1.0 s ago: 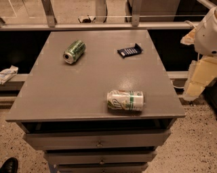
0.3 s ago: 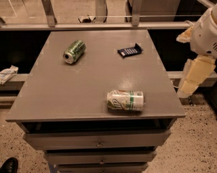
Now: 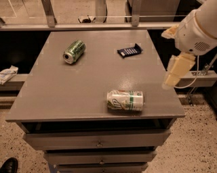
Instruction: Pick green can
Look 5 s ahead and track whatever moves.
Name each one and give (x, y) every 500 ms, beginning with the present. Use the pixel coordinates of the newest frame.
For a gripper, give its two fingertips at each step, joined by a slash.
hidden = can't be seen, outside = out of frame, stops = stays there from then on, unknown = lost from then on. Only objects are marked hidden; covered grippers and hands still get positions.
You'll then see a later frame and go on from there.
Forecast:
robot gripper: (166, 87)/(162, 35) (147, 77)/(143, 29) (136, 71)/(133, 25) (127, 69)/(125, 22) (113, 64)/(107, 16) (100, 59)/(87, 11) (91, 57)/(72, 11) (90, 56)/(68, 14) (93, 57)/(68, 21) (94, 58)/(65, 27) (94, 57)/(62, 30)

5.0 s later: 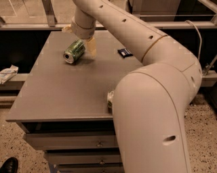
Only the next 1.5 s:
robot gripper: (94, 57)/(62, 30) (90, 57)/(60, 38) (79, 57)/(63, 47) (80, 55)/(65, 45)

